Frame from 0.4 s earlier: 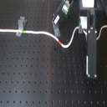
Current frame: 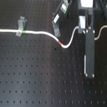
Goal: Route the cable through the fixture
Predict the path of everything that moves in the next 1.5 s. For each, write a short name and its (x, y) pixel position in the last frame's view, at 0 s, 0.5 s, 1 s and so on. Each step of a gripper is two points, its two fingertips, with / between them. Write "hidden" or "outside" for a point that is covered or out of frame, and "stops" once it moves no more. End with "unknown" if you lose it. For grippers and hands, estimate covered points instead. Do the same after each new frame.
white cable with green and red marks: (53, 37) (53, 36) (53, 33) (53, 34)
robot gripper: (79, 33)/(81, 33) (82, 23)/(84, 23) (84, 20)/(87, 20) (81, 22)/(83, 22)

